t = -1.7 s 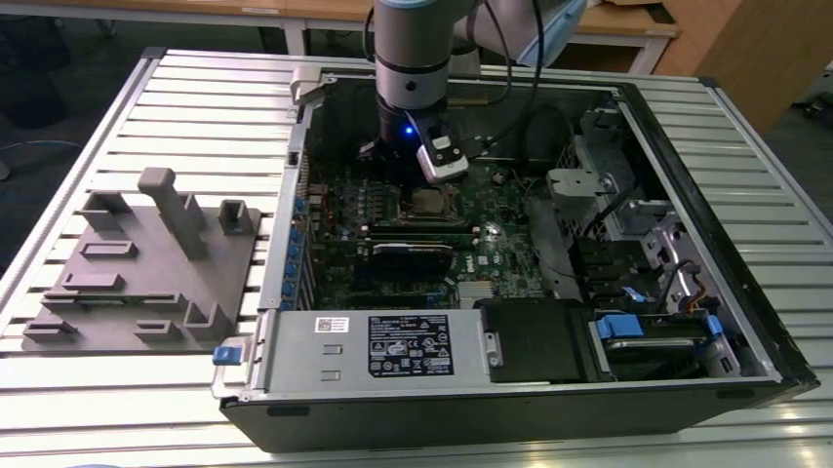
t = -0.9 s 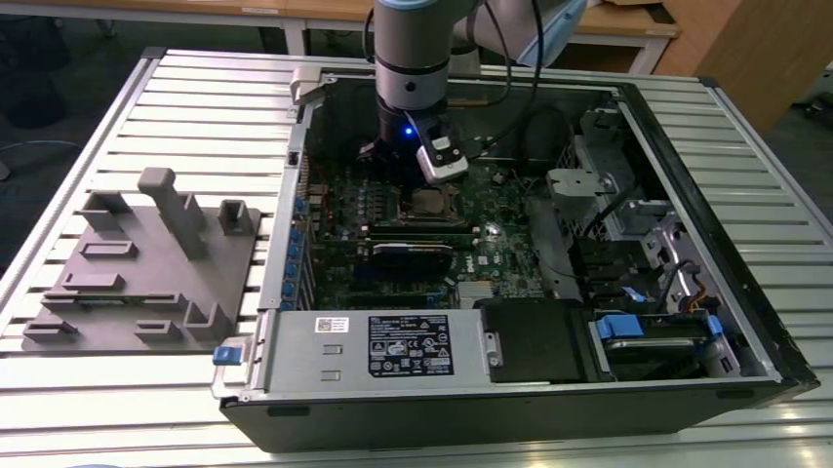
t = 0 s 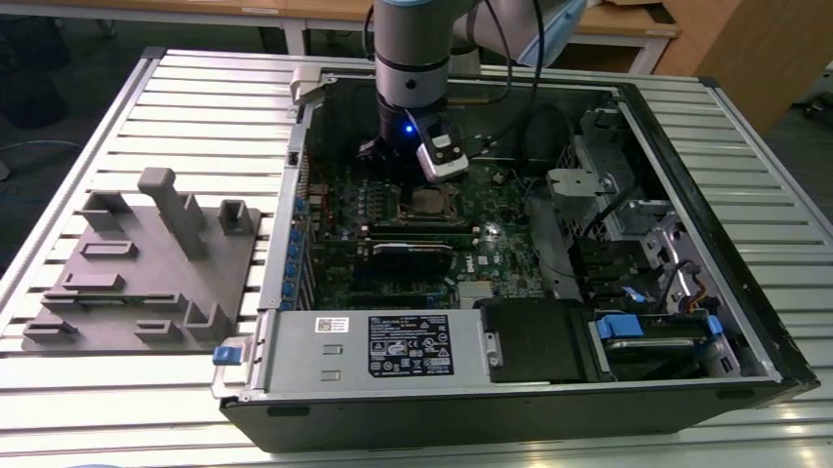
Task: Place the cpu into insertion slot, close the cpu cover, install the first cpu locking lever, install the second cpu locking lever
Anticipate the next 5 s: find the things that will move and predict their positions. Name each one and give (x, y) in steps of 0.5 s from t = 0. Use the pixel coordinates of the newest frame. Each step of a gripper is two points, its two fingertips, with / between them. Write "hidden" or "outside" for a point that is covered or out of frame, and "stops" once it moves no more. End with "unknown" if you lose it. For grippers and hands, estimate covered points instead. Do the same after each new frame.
gripper: (407, 203)/(406, 203) (407, 201)/(407, 201) (407, 199)/(407, 199) (411, 200)/(411, 199) (420, 200)/(420, 200) (423, 199)/(422, 199) stops

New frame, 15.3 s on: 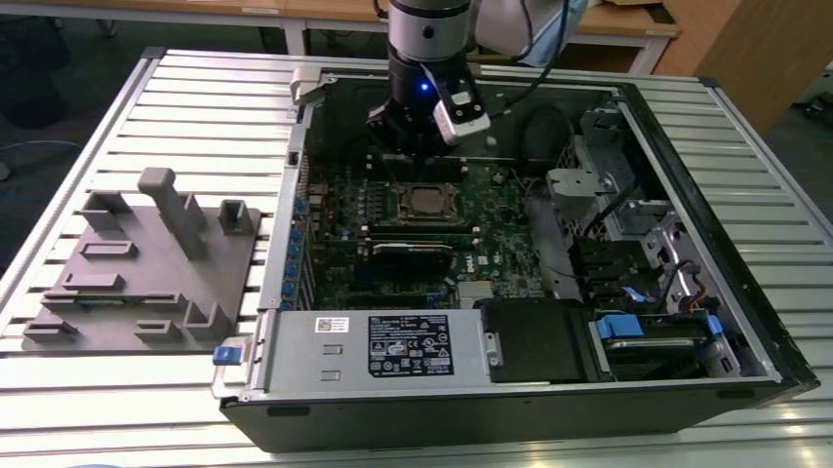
gripper: (418, 177)/(418, 177) (414, 177)/(413, 177) (410, 177)/(409, 177) (407, 177)/(406, 177) (407, 176)/(406, 176) (407, 176)/(406, 176) (407, 176)/(406, 176) (404, 176)/(404, 176) (400, 176)/(400, 176) (396, 175)/(395, 175) (393, 175)/(392, 175)

